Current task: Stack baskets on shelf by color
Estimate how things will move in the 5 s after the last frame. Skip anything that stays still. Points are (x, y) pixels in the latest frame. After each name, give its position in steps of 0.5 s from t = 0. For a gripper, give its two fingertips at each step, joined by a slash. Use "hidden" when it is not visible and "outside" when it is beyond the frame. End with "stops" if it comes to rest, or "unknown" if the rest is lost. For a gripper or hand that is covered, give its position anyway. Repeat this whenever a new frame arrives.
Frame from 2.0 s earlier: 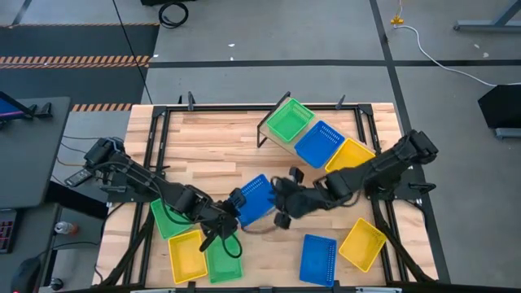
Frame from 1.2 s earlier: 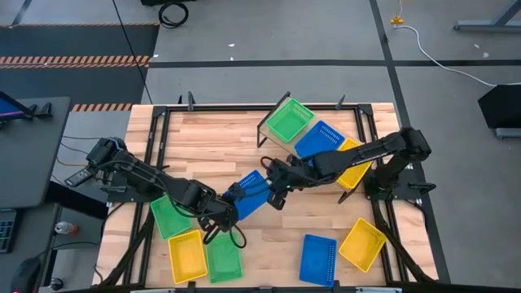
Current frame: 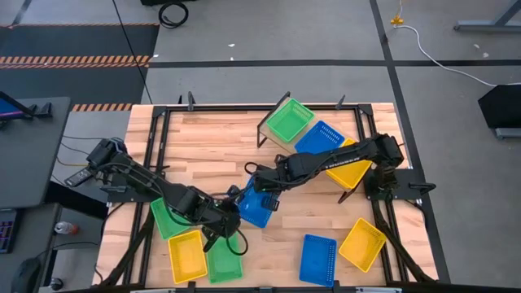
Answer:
blue plastic basket: (256, 202) (275, 181) (301, 157) (316, 142) stops
robot's left gripper: (241, 209)/(238, 214) (236, 184)/(233, 193) (247, 170)/(247, 176) (260, 161)/(259, 167) (258, 156)/(258, 161) (259, 155)/(259, 160) (259, 156)/(258, 160) (258, 156)/(258, 161) (258, 156)/(258, 161) (258, 157)/(258, 161) (258, 164)/(258, 168)
robot's right gripper: (269, 185)/(269, 185) (286, 165)/(286, 164) (317, 138)/(317, 138) (332, 123)/(332, 123) (333, 126)/(333, 126) (334, 129)/(335, 129) (333, 130)/(335, 127) (332, 132)/(338, 125) (328, 151)/(334, 144) (316, 182)/(321, 175) (325, 227)/(329, 218)

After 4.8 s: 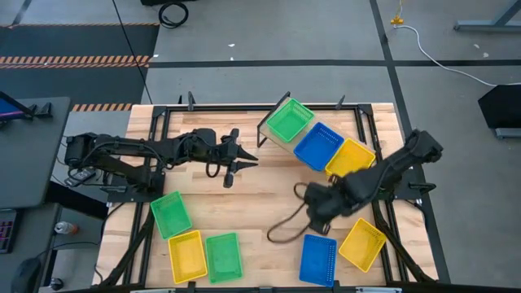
yellow plastic basket: (362, 244) (362, 244) (362, 244) (362, 244) (362, 244) (364, 244) (359, 231) (348, 212) (348, 200) (348, 185) (346, 168)
robot's left gripper: (258, 160)/(258, 165) (258, 166)/(258, 171) (258, 174)/(257, 178) (256, 180)/(255, 183) (254, 182)/(254, 185) (253, 185)/(253, 188) (253, 192)/(252, 195) stops
robot's right gripper: (317, 213)/(321, 204) (344, 247)/(349, 239) (355, 273)/(360, 264) (355, 274)/(360, 266) (356, 272)/(361, 265) (361, 267)/(362, 266) (364, 257)/(364, 257) (347, 240)/(347, 240) (343, 227)/(343, 227) (358, 221)/(358, 221) (354, 201)/(354, 201)

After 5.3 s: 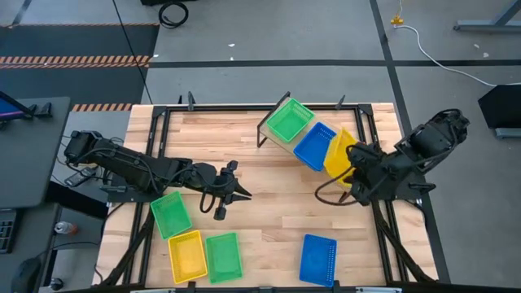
robot's right gripper: (345, 181)/(345, 181) (344, 182)/(344, 182) (354, 180)/(354, 180) (358, 180)/(359, 180) (356, 178)/(357, 176) (358, 184)/(360, 180) (350, 187)/(352, 183) (344, 189)/(346, 185) (339, 193)/(341, 189) (341, 189)/(343, 185) (343, 181)/(346, 177)

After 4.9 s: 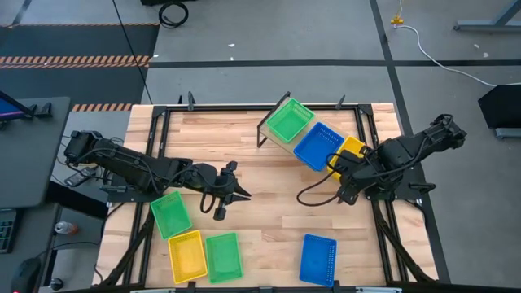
robot's right gripper: (343, 181)/(346, 177) (342, 183)/(346, 176) (340, 186)/(345, 177) (336, 189)/(342, 180) (339, 190)/(344, 181) (320, 181)/(325, 172) (305, 174)/(309, 165) (304, 168)/(309, 159) (310, 159)/(315, 150) (310, 160)/(315, 151) (302, 168)/(307, 159)

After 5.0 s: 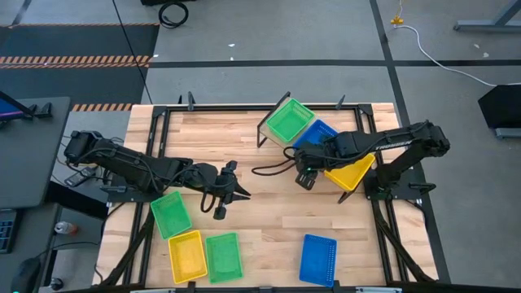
robot's left gripper: (251, 195)/(250, 198) (251, 195)/(250, 198) (251, 195)/(250, 198) (251, 195)/(250, 198) (250, 195)/(249, 198) (228, 195)/(228, 198) (199, 210)/(200, 213) (184, 221)/(189, 232) (181, 221)/(186, 232) (176, 220)/(180, 230) (178, 215)/(182, 225)
robot's right gripper: (302, 168)/(307, 159) (305, 168)/(310, 159) (307, 164)/(312, 155) (299, 167)/(304, 157) (289, 199)/(292, 188) (281, 227)/(281, 215) (283, 223)/(282, 212) (278, 211)/(277, 200) (279, 214)/(278, 203) stops

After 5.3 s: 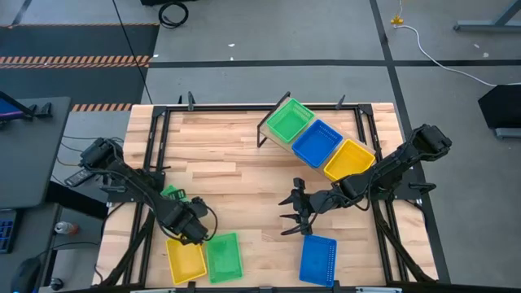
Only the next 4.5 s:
green plastic basket: (172, 208) (172, 208) (173, 208) (194, 193) (222, 165) (259, 121) (282, 106) (284, 106) (288, 109) (291, 113)
robot's left gripper: (186, 213)/(187, 219) (189, 215)/(191, 218) (183, 216)/(190, 223) (194, 217)/(194, 218) (224, 189)/(224, 189) (256, 136)/(256, 136) (276, 128)/(276, 128) (279, 129)/(278, 130) (279, 127)/(277, 130) (279, 123)/(277, 127)

